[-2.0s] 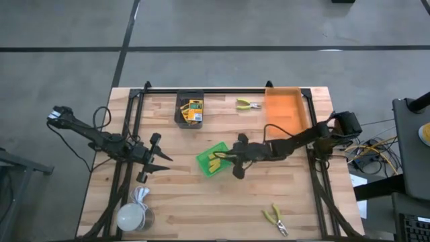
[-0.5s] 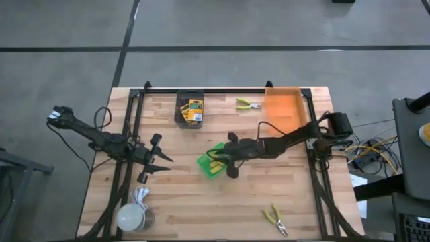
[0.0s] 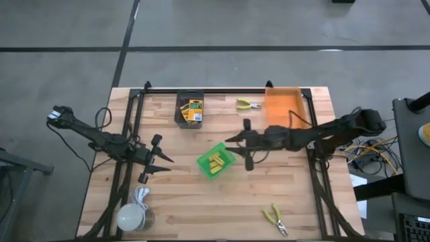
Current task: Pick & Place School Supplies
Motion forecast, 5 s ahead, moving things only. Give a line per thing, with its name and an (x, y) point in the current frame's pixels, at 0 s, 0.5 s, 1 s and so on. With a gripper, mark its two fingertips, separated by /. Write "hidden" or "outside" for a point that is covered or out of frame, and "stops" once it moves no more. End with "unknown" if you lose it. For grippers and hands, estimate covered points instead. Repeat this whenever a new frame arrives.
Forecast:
robot's right gripper: (225, 149)/(225, 142) (249, 149)/(250, 143) (264, 162)/(265, 157) (272, 194)/(277, 189) (276, 210)/(284, 207) (277, 215)/(285, 211) (276, 216)/(283, 212) (276, 215)/(281, 212) (278, 215)/(280, 214) (277, 213)/(278, 212) (279, 192)/(281, 191)

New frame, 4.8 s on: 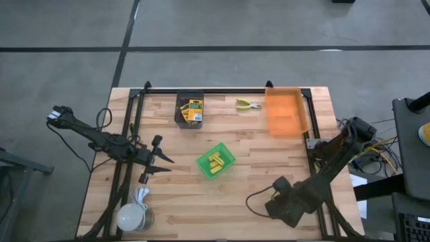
yellow-handled slip-joint pliers: hidden (284, 180) (280, 144) (277, 115) (280, 111) (280, 110) (279, 114) stops
robot's right gripper: (277, 203)/(278, 202) (285, 172)/(287, 171) (286, 133)/(288, 133) (280, 110)/(282, 111) (285, 106)/(287, 106) (282, 108)/(284, 109) (281, 111)/(282, 111) (280, 110)/(283, 111) (278, 105)/(284, 106) (261, 81)/(266, 80) (245, 94)/(249, 90)

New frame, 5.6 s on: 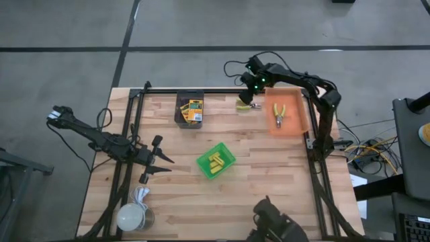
yellow-handled cutting pliers: (247, 104) (248, 105) (248, 105) (248, 107) (245, 108) (241, 108) (237, 108) stops
robot's right gripper: (241, 99)/(244, 95) (242, 105)/(244, 101) (242, 105)/(244, 102) (244, 106)/(245, 105) (242, 104)/(243, 104) (242, 93)/(242, 93) (235, 96)/(236, 95) (234, 94)/(237, 91) (228, 92)/(232, 88) (231, 100)/(235, 95) (232, 104)/(237, 100)

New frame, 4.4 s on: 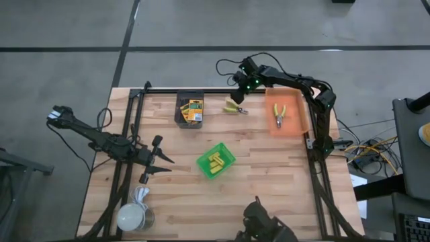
yellow-handled cutting pliers: (234, 108) (234, 108) (234, 108) (234, 108) (234, 108) (234, 108) (234, 108) (234, 108) (236, 105) (236, 101) (239, 96)
robot's right gripper: (230, 98)/(234, 93) (232, 104)/(236, 99) (234, 107)/(238, 103) (234, 108)/(239, 104) (238, 113)/(243, 109) (239, 115)/(244, 112) (242, 115)/(246, 111) (245, 113)/(248, 109) (246, 112)/(247, 111) (244, 109)/(245, 108) (245, 104)/(246, 103)

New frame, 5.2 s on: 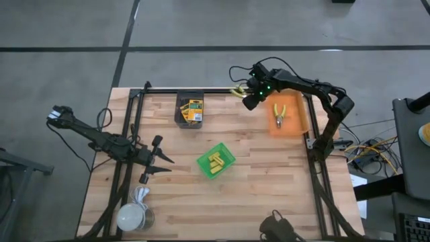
yellow-handled cutting pliers: (241, 93) (258, 83) (265, 90) (272, 98) (277, 104) stops
robot's right gripper: (249, 103)/(250, 102) (261, 97)/(263, 96) (281, 97)/(283, 96) (278, 102)/(280, 102) (280, 111)/(282, 111) (276, 115)/(278, 115) (275, 116)/(280, 116) (276, 113)/(282, 113) (273, 99)/(279, 100) (257, 93)/(260, 90) (244, 114)/(244, 107)

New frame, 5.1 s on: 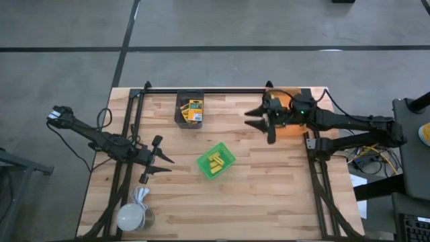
robot's left gripper: (174, 162)/(171, 170) (174, 162)/(171, 170) (174, 162)/(171, 170) (174, 162)/(171, 170) (174, 162)/(171, 170) (174, 162)/(171, 170) (174, 162)/(171, 170) (174, 155)/(172, 163) (167, 153)/(166, 160) stops
robot's right gripper: (245, 121)/(244, 114) (264, 128)/(263, 120) (274, 126)/(274, 119) (279, 124)/(279, 118) (276, 128)/(276, 123) (279, 128)/(279, 122) (276, 130)/(276, 125) stops

